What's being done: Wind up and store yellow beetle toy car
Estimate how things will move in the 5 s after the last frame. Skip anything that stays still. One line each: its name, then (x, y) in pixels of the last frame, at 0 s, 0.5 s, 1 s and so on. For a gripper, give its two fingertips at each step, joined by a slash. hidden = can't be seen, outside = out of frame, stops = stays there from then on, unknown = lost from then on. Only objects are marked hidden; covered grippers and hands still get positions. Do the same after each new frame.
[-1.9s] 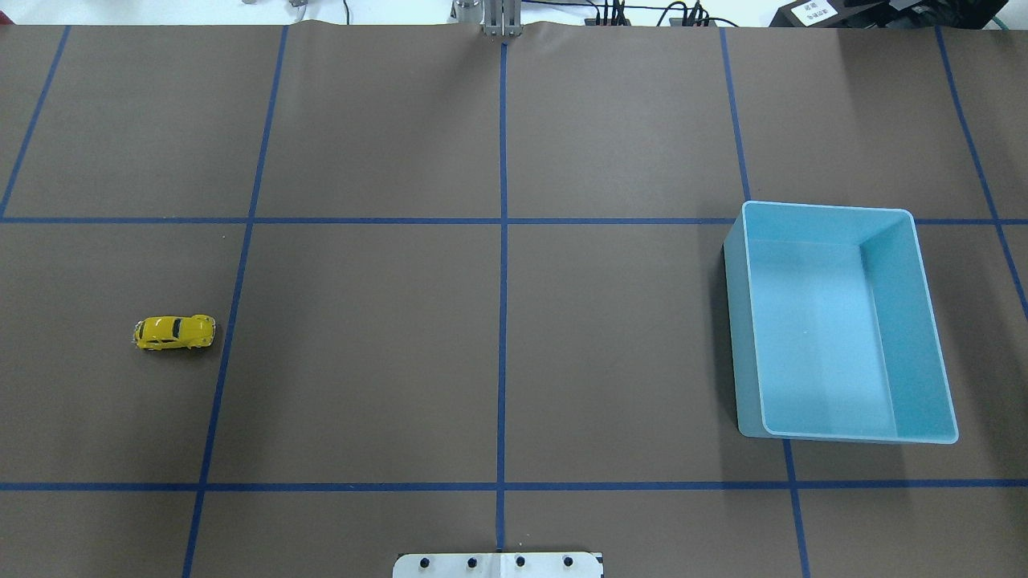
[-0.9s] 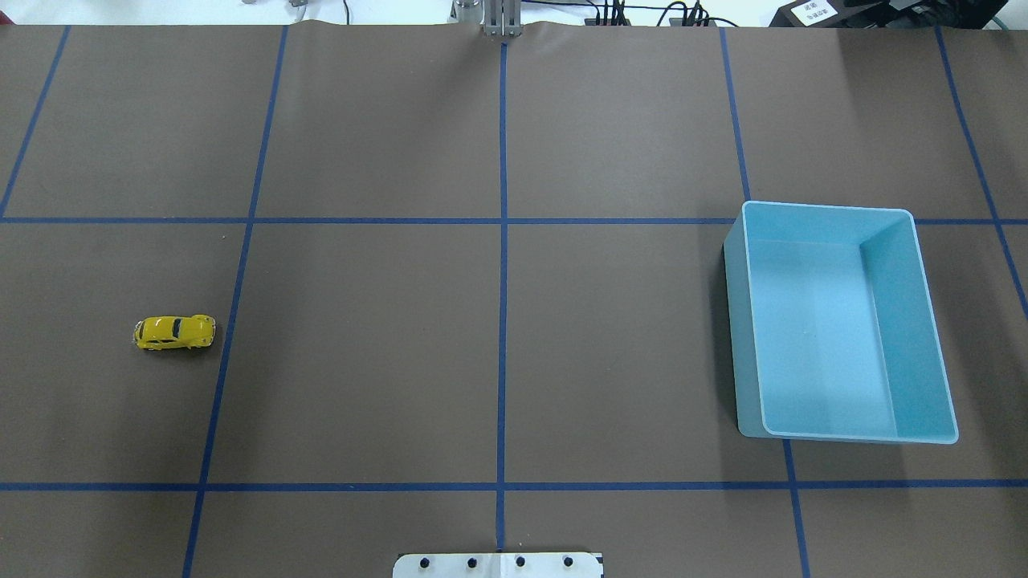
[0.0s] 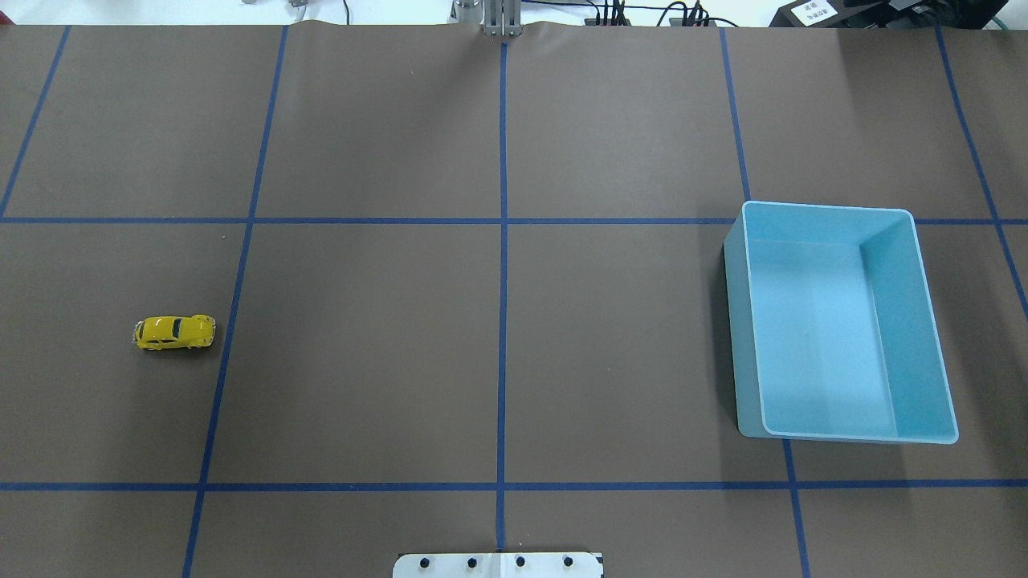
robot's left gripper: outside/(4, 225) (95, 245)/(139, 270) (161, 272)/(196, 308) (180, 274)/(199, 324) (182, 271)/(201, 323) (209, 265)/(211, 325) (188, 286)/(186, 347) (163, 274)/(160, 336) (164, 254)/(161, 315) (177, 265)/(174, 323) (191, 292)/(184, 349)

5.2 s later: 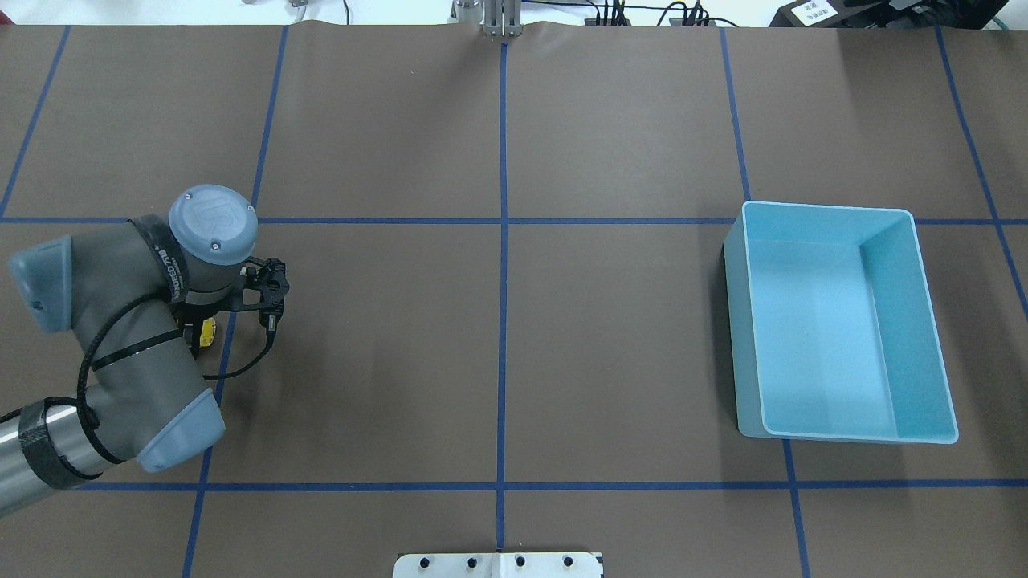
yellow beetle toy car: (174, 332) (174, 332) (174, 332) (174, 332) (174, 332) (174, 332) (174, 332) (170, 332) (161, 333) (149, 342) (133, 353)
robot's left gripper: (191, 297)/(184, 354) (183, 300)/(175, 357) (189, 306)/(182, 362) (200, 305)/(193, 360) (199, 304)/(192, 358) (192, 311)/(185, 361) (192, 317)/(189, 347) (190, 315)/(186, 346) (184, 316)/(181, 347) (174, 327)/(170, 359) (157, 338)/(153, 369)

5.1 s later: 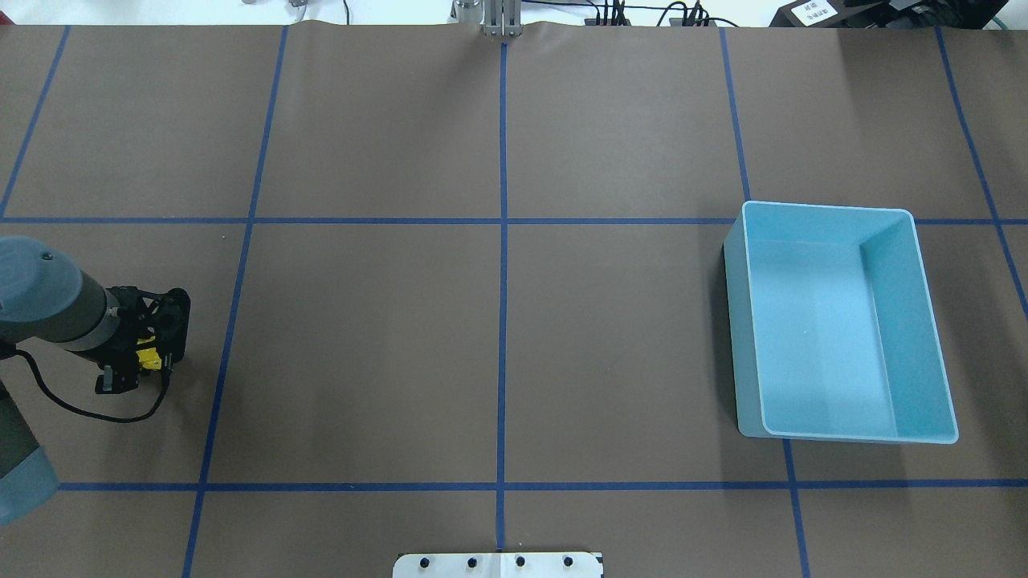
yellow beetle toy car: (130, 355) (116, 368) (107, 374) (102, 376) (94, 378) (85, 381) (80, 382) (74, 382) (66, 382) (61, 384) (55, 385)
robot's left gripper: (155, 340)/(150, 371) (142, 351)/(137, 382) (132, 359)/(126, 390) (127, 363)/(121, 394) (117, 364)/(110, 395) (108, 367)/(100, 399) (104, 369)/(95, 400) (98, 370)/(89, 401) (90, 370)/(82, 401) (85, 371)/(76, 402) (81, 375)/(72, 406)

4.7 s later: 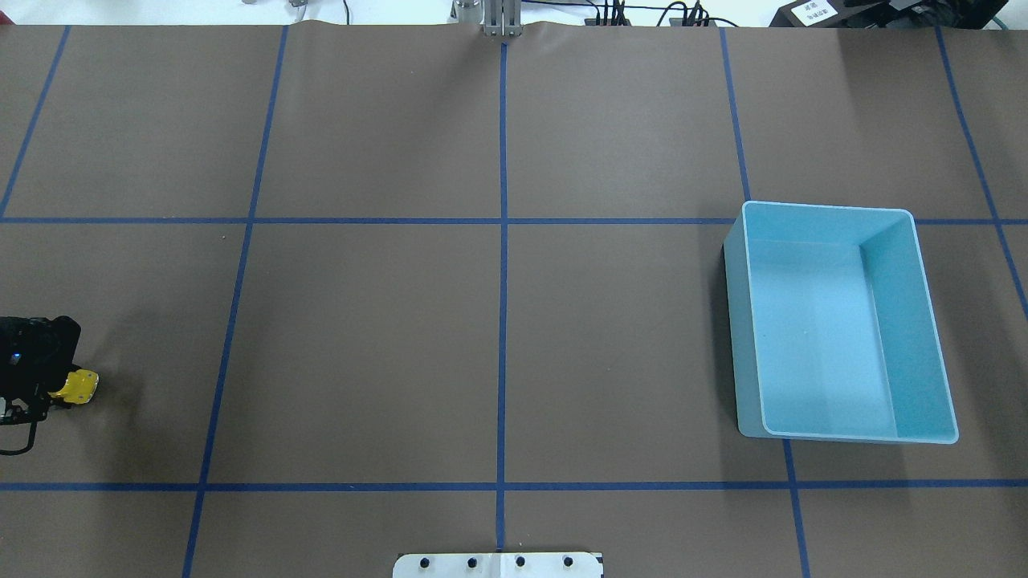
yellow beetle toy car: (59, 385) (52, 385) (48, 385) (45, 385) (42, 385) (60, 384) (235, 395) (499, 413) (687, 426) stops
robot's left gripper: (84, 374)/(75, 405) (78, 375)/(68, 406) (73, 374)/(63, 405) (72, 375)/(62, 406) (68, 375)/(58, 406) (60, 363)/(46, 403) (53, 343)/(32, 402) (47, 334)/(28, 393) (33, 324)/(16, 384) (34, 325)/(17, 385) (16, 305)/(11, 364)

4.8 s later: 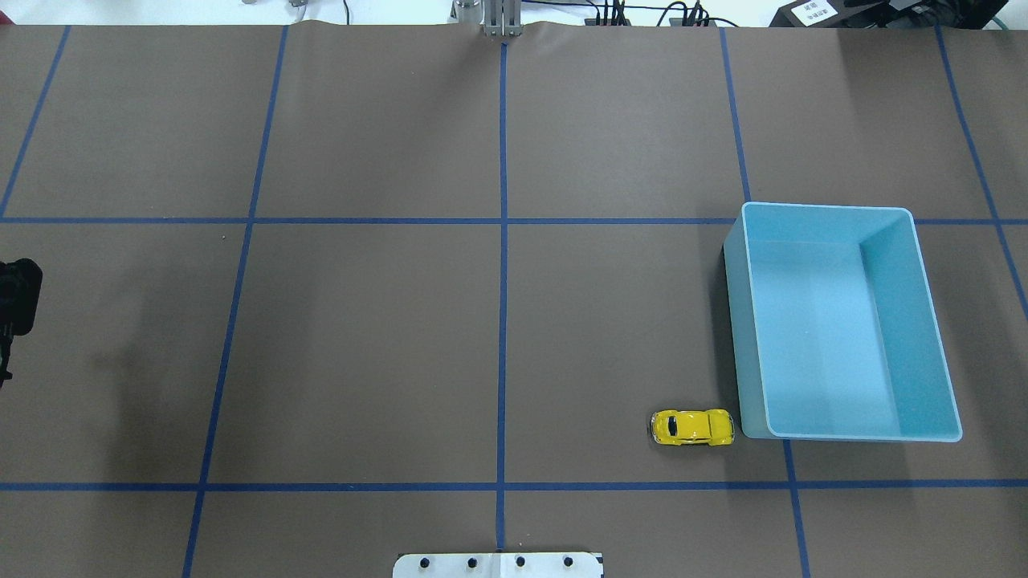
robot's left gripper: (29, 317)/(16, 377) outside/(5, 328) outside outside outside outside outside outside outside outside outside
robot's right gripper: outside outside outside outside outside outside outside outside (1021, 159)/outside (929, 123)/(967, 77) (897, 138)/(927, 87)

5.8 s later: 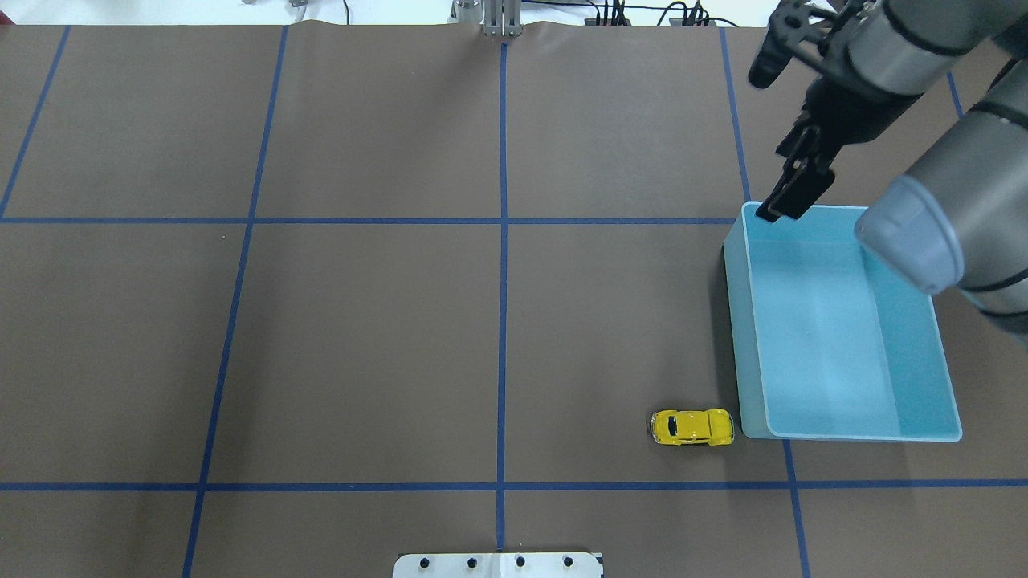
yellow beetle toy car: (692, 427) (692, 427) (692, 427) (692, 427) (692, 427) (692, 427) (692, 427) (691, 425) (695, 406) (706, 367) (713, 342)
robot's right gripper: (764, 215)/(782, 158) (700, 348)/(706, 286) (707, 408)/(706, 341) (711, 417)/(703, 349) (708, 441)/(697, 375) (709, 453)/(697, 388) (706, 446)/(694, 383) (696, 442)/(685, 382) (698, 431)/(691, 395) (716, 405)/(710, 371) (735, 333)/(732, 298)

